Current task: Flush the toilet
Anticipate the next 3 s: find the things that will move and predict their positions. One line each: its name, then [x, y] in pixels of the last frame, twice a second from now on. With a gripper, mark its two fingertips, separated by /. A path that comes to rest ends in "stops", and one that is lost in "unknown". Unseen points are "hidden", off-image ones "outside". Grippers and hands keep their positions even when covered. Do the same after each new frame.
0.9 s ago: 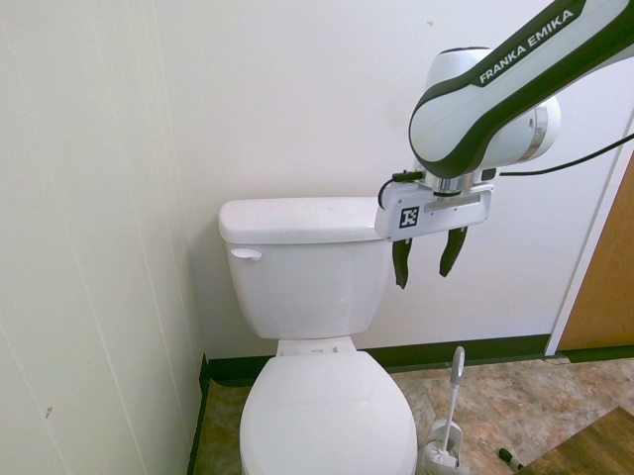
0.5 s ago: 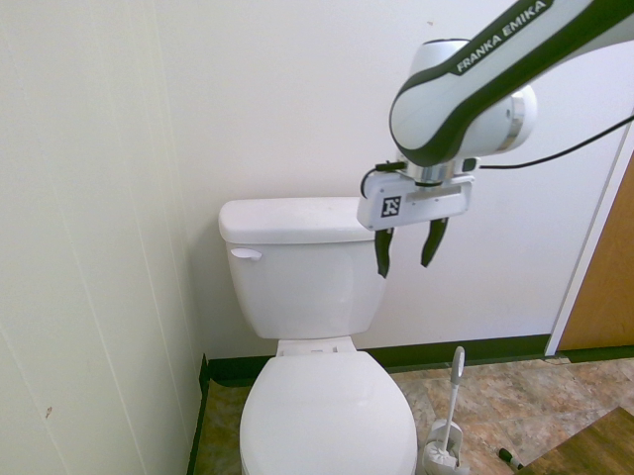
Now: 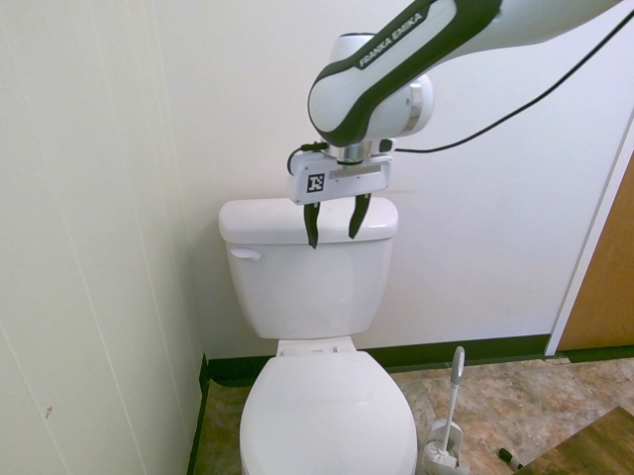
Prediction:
robot gripper: [314, 247]/[352, 237] [255, 238]/[291, 230] [242, 244]/[276, 237] [239, 245]/[263, 238] [240, 244]/[250, 241] [241, 253]/[244, 253] [240, 261]/[243, 260]

